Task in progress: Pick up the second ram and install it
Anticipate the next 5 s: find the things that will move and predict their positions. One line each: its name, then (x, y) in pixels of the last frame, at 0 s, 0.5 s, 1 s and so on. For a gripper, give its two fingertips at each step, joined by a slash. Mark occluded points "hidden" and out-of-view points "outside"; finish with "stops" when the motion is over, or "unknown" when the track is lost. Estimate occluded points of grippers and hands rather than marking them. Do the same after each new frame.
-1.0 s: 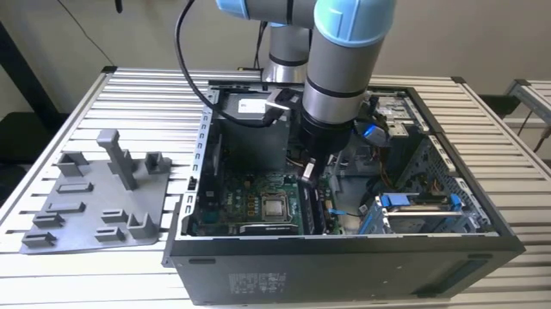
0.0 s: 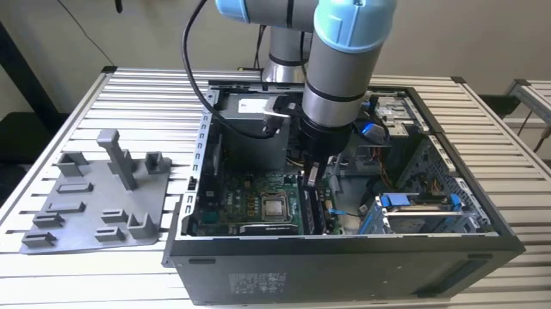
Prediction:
gripper: (310, 189)/(310, 189) (309, 189)/(309, 189) (309, 189)/(309, 189) (309, 191)/(309, 191) (310, 194)/(310, 194) (310, 198)/(310, 198) (310, 200)/(310, 200) (311, 200)/(311, 200) (311, 200)/(311, 200) (311, 203)/(311, 203) (310, 205)/(310, 205)

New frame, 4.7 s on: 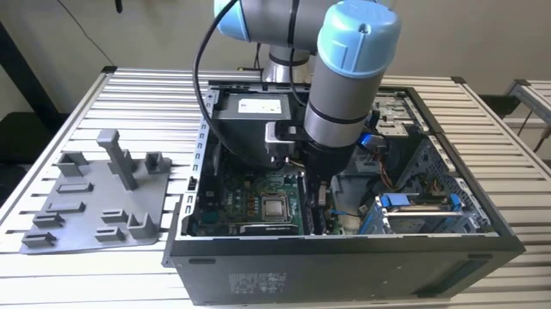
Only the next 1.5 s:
gripper: (311, 204)/(311, 204) (311, 202)/(311, 203) (313, 195)/(313, 196) (314, 189)/(314, 189)

